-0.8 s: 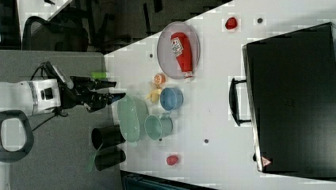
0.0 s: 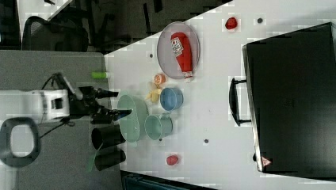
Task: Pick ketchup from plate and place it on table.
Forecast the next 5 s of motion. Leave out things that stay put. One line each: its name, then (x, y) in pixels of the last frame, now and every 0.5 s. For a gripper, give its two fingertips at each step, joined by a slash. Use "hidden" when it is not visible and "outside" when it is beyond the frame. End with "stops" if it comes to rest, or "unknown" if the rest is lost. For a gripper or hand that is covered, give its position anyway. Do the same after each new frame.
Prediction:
red ketchup bottle: (183, 54) (183, 54) (183, 54) (183, 54) (183, 53) (182, 51) (181, 49) (167, 58) (154, 66) (143, 75) (179, 96)
black robot gripper: (118, 94)/(132, 111) (141, 86)/(154, 101) (154, 77)/(168, 87) (164, 72)/(179, 75) (174, 68)/(189, 67) (178, 61)/(191, 60) (180, 55)/(191, 54) (166, 64)/(178, 64) (153, 74)/(164, 73) (141, 83)/(153, 83) (176, 105)/(187, 104)

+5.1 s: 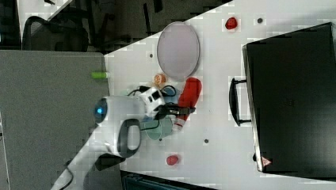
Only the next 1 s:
red ketchup bottle: (188, 101) (194, 104) (200, 107)

